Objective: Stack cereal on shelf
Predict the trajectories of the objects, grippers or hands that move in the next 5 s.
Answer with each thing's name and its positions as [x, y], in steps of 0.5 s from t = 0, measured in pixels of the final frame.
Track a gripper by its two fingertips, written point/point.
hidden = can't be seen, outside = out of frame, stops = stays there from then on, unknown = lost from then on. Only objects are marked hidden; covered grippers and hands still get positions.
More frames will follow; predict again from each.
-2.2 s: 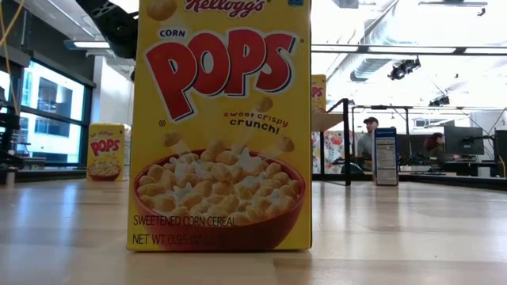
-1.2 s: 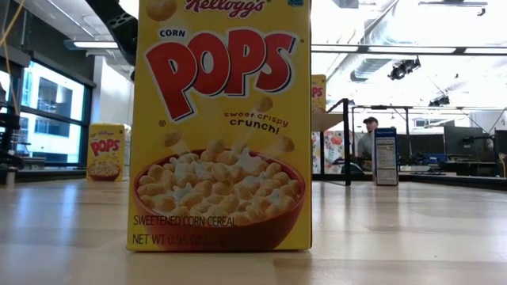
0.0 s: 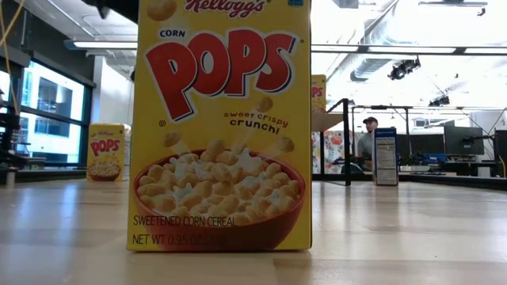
robot's left gripper: [224, 48]/[229, 42] [186, 46]/[187, 38] [164, 47]/[162, 37] [160, 57]/[159, 50] [161, 57]/[161, 50] [164, 53]/[164, 47] [166, 55]/[167, 49] [169, 59]/[173, 53] [173, 55]/[177, 48] [173, 55]/[177, 48] [172, 54]/[181, 48]
robot's right gripper: outside outside/[310, 0] [314, 34]/[325, 49] [396, 39]/[405, 56] [483, 4]/[480, 29] outside outside outside outside outside outside

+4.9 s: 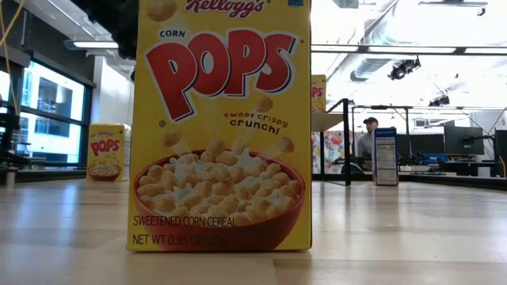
blue Frosted Flakes cereal box: hidden hidden hidden hidden hidden [491, 78] [433, 88] [359, 79] [295, 56] [277, 55] [273, 56]
robot's left gripper: [173, 55]/[179, 48] [172, 53]/[181, 48] [174, 52]/[181, 48] [177, 50]/[183, 45] [186, 38]/[192, 32] [186, 39]/[193, 32] [190, 37]/[195, 31] [201, 19]/[198, 5] [221, 22]/[221, 7] [244, 40]/[245, 27] [262, 21]/[264, 6]
robot's right gripper: outside outside outside outside outside outside [444, 68]/[437, 72] [374, 59]/[367, 64] [322, 21]/[318, 28] [307, 25]/[304, 32] [303, 26]/[301, 33]

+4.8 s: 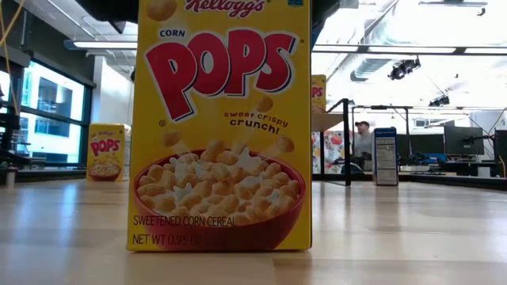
robot's left gripper: [256, 26]/[257, 12] [270, 24]/[272, 10] [271, 20]/[272, 4] [272, 17]/[274, 1] [271, 19]/[274, 1] [271, 20]/outside [271, 22]/[275, 3] [272, 18]/[274, 5] [272, 18]/[274, 6] [270, 22]/[272, 11] [246, 18]/[247, 9]
robot's right gripper: [304, 28]/[302, 34] [304, 27]/[302, 34] [304, 27]/[301, 33] [304, 27]/[301, 33] [303, 26]/[301, 33] [301, 25]/[299, 32] [295, 20]/[293, 28] [295, 21]/[294, 28] [294, 18]/[292, 29] [303, 10]/[299, 25] outside

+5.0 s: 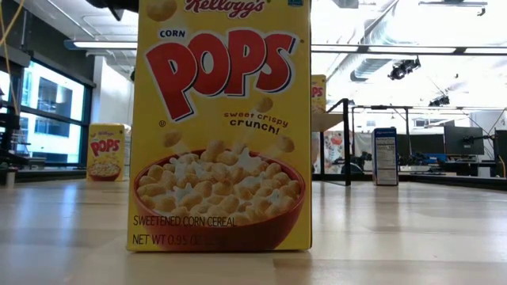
robot's left gripper: [246, 18]/[247, 9] [211, 30]/[213, 22] [196, 58]/[198, 51] [197, 72]/[200, 65] [197, 74]/[200, 68] [197, 75]/[200, 68] [196, 76]/[200, 68] [195, 74]/[200, 65] [184, 52]/[189, 41] [180, 40]/[184, 29] [188, 50]/[185, 36]
robot's right gripper: outside [334, 5]/[335, 19] [331, 28]/[333, 41] [327, 23]/[329, 37] stops

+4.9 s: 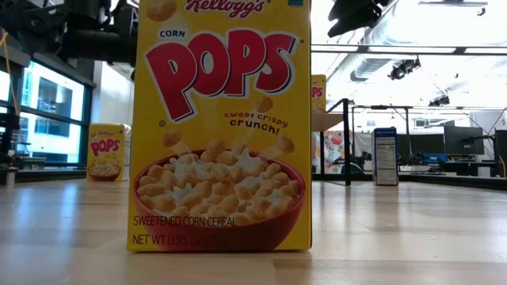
robot's left gripper: [187, 48]/[185, 34] [192, 73]/[193, 61] [192, 80]/[196, 69] [193, 63]/[195, 49] [194, 30]/[189, 10] [190, 4]/outside [187, 18]/outside [185, 23]/outside [184, 27]/[176, 3] stops
robot's right gripper: [327, 21]/[328, 36] [327, 21]/[328, 35] [327, 21]/[328, 35] [327, 20]/[329, 36] outside/[309, 8] outside/[280, 16] [252, 38]/[262, 58] [242, 72]/[255, 88] [237, 83]/[252, 97] [232, 87]/[248, 100] [231, 99]/[247, 109]

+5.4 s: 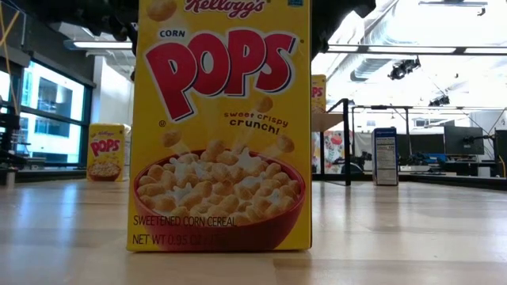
robot's right gripper: [230, 112]/[247, 120] [233, 113]/[243, 118] [230, 86]/[237, 92] [237, 44]/[239, 48] [257, 49]/[256, 54] [264, 57]/[262, 62] [263, 57]/[261, 61] [263, 66]/[261, 69] [263, 68]/[261, 71] stops

